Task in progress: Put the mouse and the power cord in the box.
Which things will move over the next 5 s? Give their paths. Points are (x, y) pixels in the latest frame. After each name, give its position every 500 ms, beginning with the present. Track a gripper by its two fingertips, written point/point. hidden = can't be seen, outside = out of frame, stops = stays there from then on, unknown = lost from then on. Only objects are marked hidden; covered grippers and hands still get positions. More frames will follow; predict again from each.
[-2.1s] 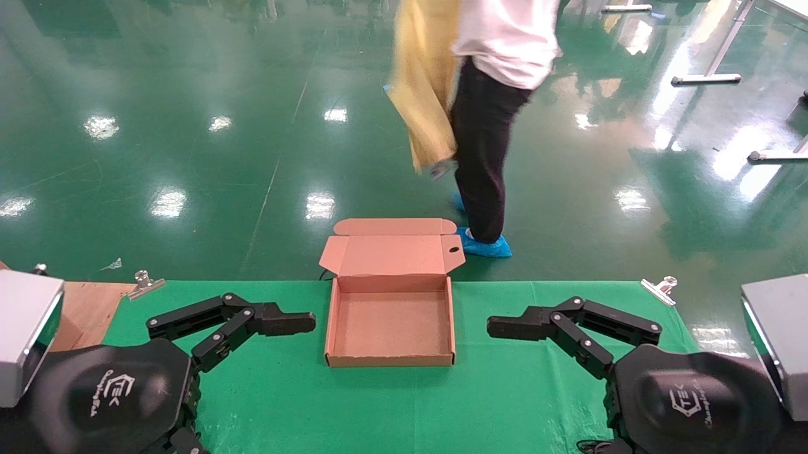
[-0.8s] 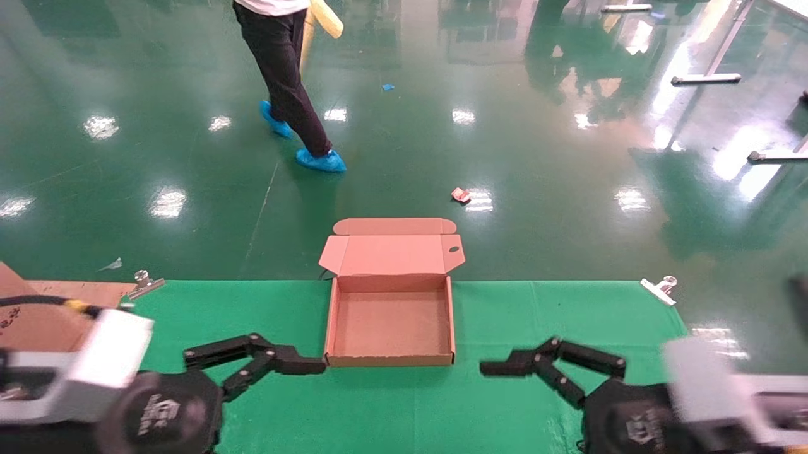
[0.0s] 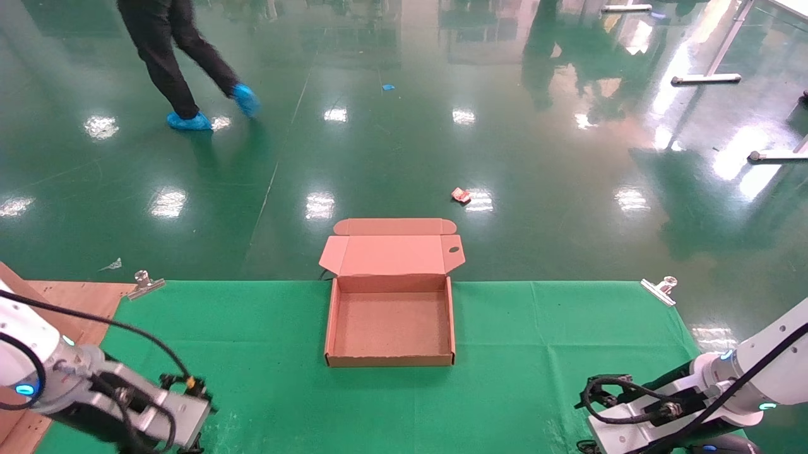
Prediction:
black wired mouse: (720, 446) (720, 446) (720, 446) (720, 446) (719, 446) (717, 446) (715, 446) (665, 422) (557, 369) (459, 318) (410, 288)
black bundled power cord: hidden hidden hidden hidden hidden hidden hidden hidden hidden (289, 277) (345, 219)
robot's left gripper: outside/(216, 422) outside/(210, 448) outside/(212, 440) outside/(204, 427) outside/(197, 430) outside outside outside/(186, 452) (197, 381)/(202, 374) (275, 265)/(278, 258) (318, 209)/(321, 202)
robot's right gripper: outside/(580, 423) outside/(596, 413) (623, 449)/(599, 397) (626, 453)/(602, 402) outside/(598, 406) outside/(602, 422) (612, 439)/(607, 428) (601, 435)/(600, 432) (570, 388)/(569, 385) (487, 276)/(486, 273) (431, 234)/(430, 231)

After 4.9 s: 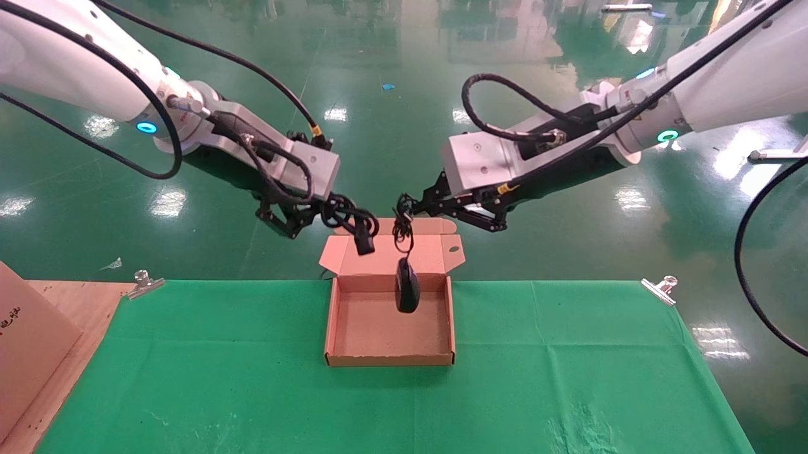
black wired mouse: (407, 285) (418, 296) (446, 292) (451, 298) (462, 305) (458, 306) (437, 313) (413, 320) (395, 314) (389, 323) (382, 332)
black bundled power cord: (341, 218) (355, 219) (372, 257) (384, 302) (392, 309) (398, 311) stops
robot's left gripper: (313, 217)/(316, 210) (328, 216)/(331, 210) (352, 243)/(354, 237) (374, 287)/(375, 281) (381, 297)/(382, 292) (381, 300)/(382, 290) (390, 281)/(392, 255) (352, 267)/(350, 227) (317, 301)/(317, 253) (293, 311)/(291, 262) (292, 311)/(290, 262)
robot's right gripper: (436, 236)/(435, 233) (433, 233)/(432, 230) (454, 229)/(454, 226) (472, 238)/(471, 235) (473, 247)/(472, 245) (458, 254)/(457, 251) (438, 258)/(437, 255) (410, 265)/(409, 262) (392, 260)/(392, 258) (395, 293)/(394, 291) (401, 303)/(400, 300)

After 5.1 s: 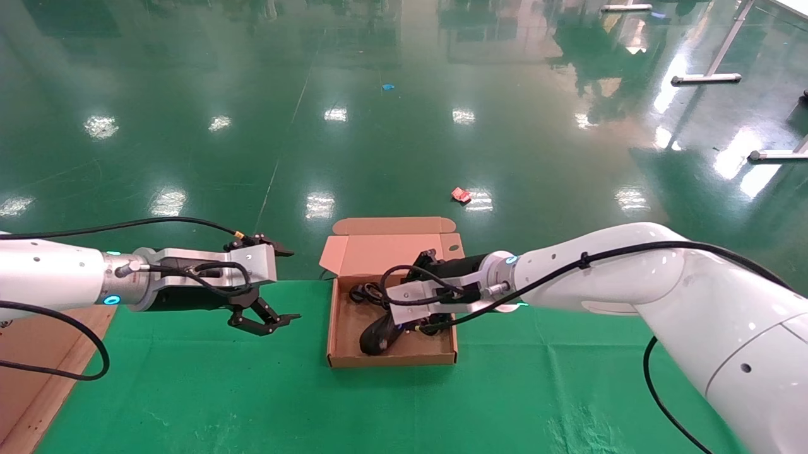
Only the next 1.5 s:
robot's left gripper: (292, 311)/(290, 262) (312, 319)/(307, 269) (342, 330)/(330, 276) (347, 344)/(333, 280)
robot's right gripper: (401, 302)/(400, 298) (397, 320)/(395, 302) (390, 351)/(395, 308) (403, 367)/(419, 305)

